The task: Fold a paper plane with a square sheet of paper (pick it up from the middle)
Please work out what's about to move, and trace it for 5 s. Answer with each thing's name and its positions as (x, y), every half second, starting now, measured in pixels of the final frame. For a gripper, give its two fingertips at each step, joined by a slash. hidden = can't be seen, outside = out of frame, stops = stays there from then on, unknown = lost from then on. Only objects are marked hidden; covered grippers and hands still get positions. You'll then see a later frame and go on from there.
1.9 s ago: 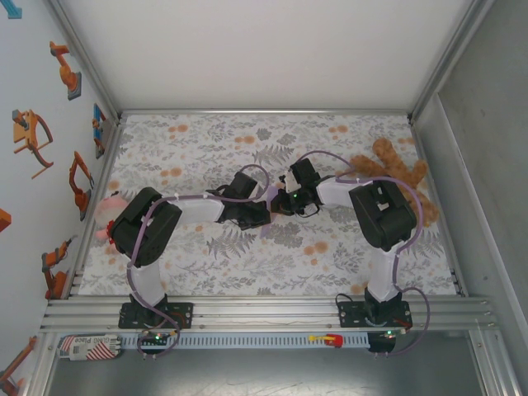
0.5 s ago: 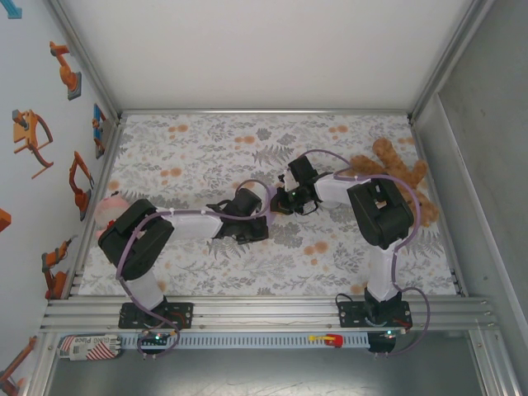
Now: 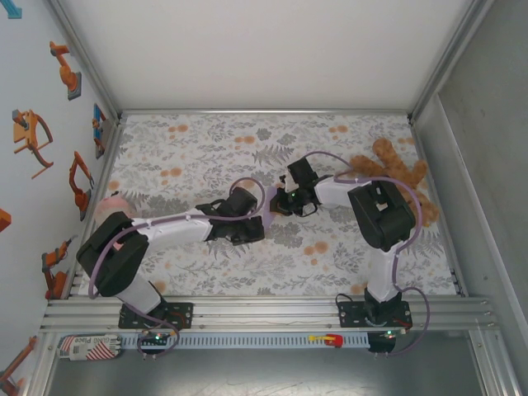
robot's left gripper: (262, 236)/(263, 236) (263, 225)/(263, 225) (261, 226)/(262, 226) (261, 226)/(262, 226) (261, 227)/(262, 226) (269, 212)/(270, 212) (266, 213)/(267, 213) (266, 213)/(267, 213) (265, 212)/(266, 212) (265, 212)/(266, 212) (240, 189)/(254, 183)
robot's right gripper: (269, 211)/(270, 211) (267, 214)/(267, 214) (271, 198)/(273, 199) (271, 201)/(273, 202) (272, 203)/(274, 204) (272, 203)/(273, 204) (278, 194)/(278, 194) (277, 203)/(277, 203) (280, 193)/(281, 194) (291, 180)/(292, 180) (293, 174)/(301, 177)

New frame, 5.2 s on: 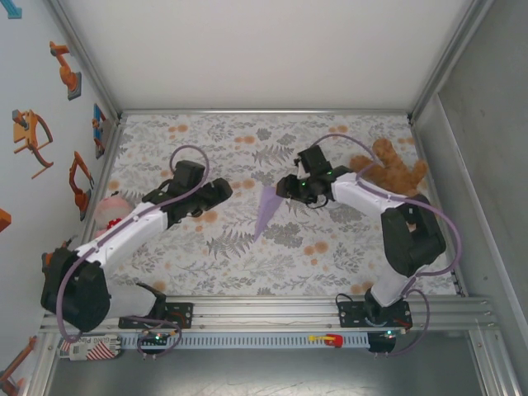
purple folded paper plane: (269, 210) (267, 210) (255, 203) (242, 197) (240, 198) (245, 204) (250, 210) (251, 208) (252, 205) (252, 207) (250, 212)
robot's left gripper: (208, 201)/(228, 191) (183, 212)/(208, 200) (182, 213)/(208, 202) (175, 217)/(199, 203) (177, 220)/(199, 203) (203, 225)/(221, 213) (229, 216)/(237, 210) (238, 208)/(238, 208) (233, 207)/(234, 207) (233, 210)/(234, 210) (237, 211)/(237, 211)
robot's right gripper: (279, 192)/(291, 196) (265, 206)/(278, 210) (276, 209)/(280, 211) (261, 198)/(261, 198) (239, 200)/(239, 200) (258, 207)/(258, 207) (259, 207)/(259, 207) (260, 208)/(260, 208) (267, 203)/(267, 203) (269, 204)/(269, 205) (262, 207)/(274, 207)

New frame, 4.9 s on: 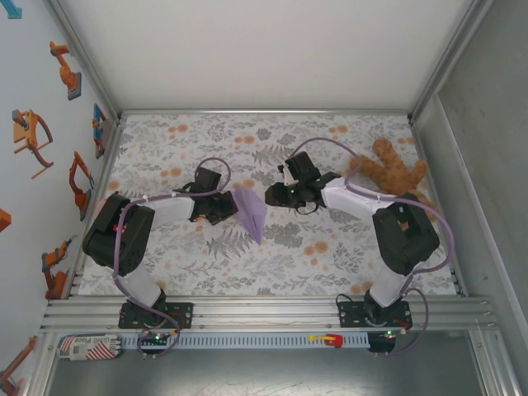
purple folded paper plane: (250, 212) (250, 213) (250, 214) (252, 212) (260, 195) (268, 172) (270, 169) (270, 165) (270, 160) stops
robot's left gripper: (236, 211)/(237, 211) (237, 211)/(237, 211) (238, 210)/(239, 210) (238, 210)/(239, 210) (210, 205)/(223, 197) (191, 217)/(211, 205) (189, 220)/(211, 206) (189, 221)/(212, 206) (193, 217)/(216, 203) (190, 210)/(213, 195) (167, 193)/(192, 179)
robot's right gripper: (267, 200)/(277, 201) (252, 223)/(265, 221) (245, 227)/(258, 223) (252, 224)/(258, 223) (261, 208)/(262, 208) (272, 181)/(273, 181) (273, 181)/(277, 181) (272, 176)/(279, 175) (270, 171)/(279, 170) (268, 169)/(277, 168) (284, 147)/(300, 148)

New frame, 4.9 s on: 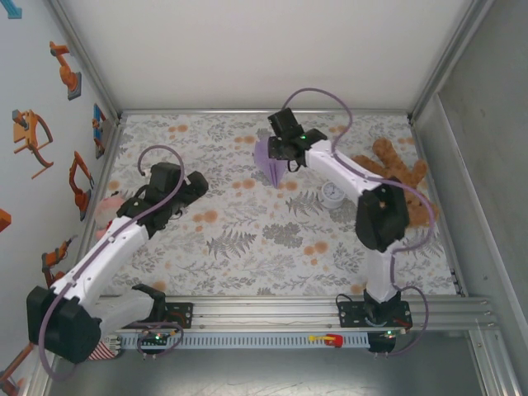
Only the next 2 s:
robot's left gripper: (174, 196)/(199, 181) (138, 197)/(167, 185) (134, 191)/(164, 186) (148, 192)/(175, 191) (148, 182)/(175, 181)
robot's right gripper: (275, 148)/(288, 148) (348, 170)/(380, 176) (367, 192)/(397, 199) (361, 186)/(390, 191) (363, 180)/(391, 185)

